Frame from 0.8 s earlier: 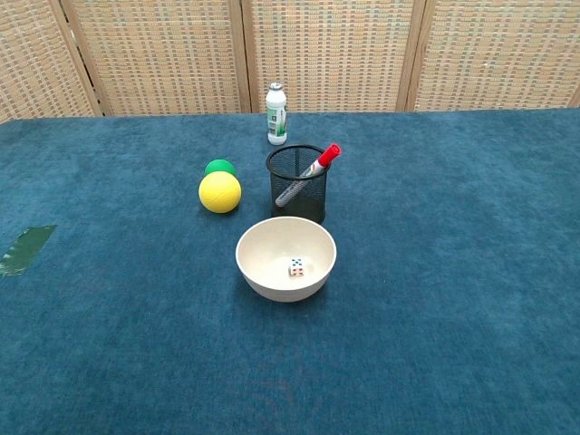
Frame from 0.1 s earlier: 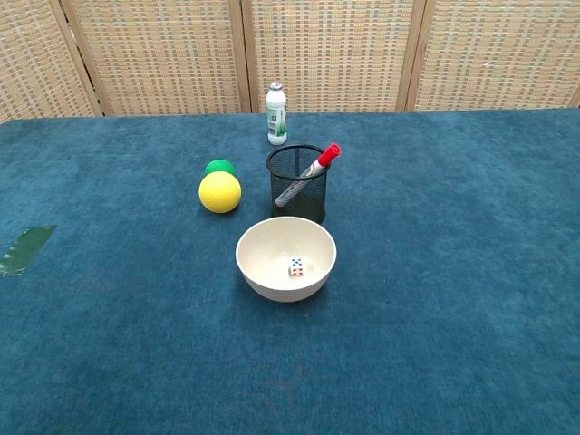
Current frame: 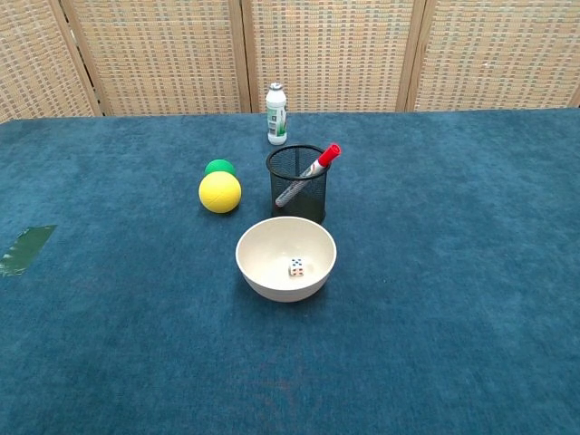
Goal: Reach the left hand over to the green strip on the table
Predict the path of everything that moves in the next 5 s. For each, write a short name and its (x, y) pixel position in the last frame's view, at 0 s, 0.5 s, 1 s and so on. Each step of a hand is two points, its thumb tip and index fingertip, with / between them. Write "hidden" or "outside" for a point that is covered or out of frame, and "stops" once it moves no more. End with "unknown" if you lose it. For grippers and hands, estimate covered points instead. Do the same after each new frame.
black left hand: outside outside outside (8, 222)/(22, 208) (17, 229)/(30, 217) (23, 236)/(35, 225) (20, 237)/(33, 226) (18, 233)/(29, 222) (21, 231)/(28, 221) (23, 233)/(27, 225) (22, 239)/(26, 230)

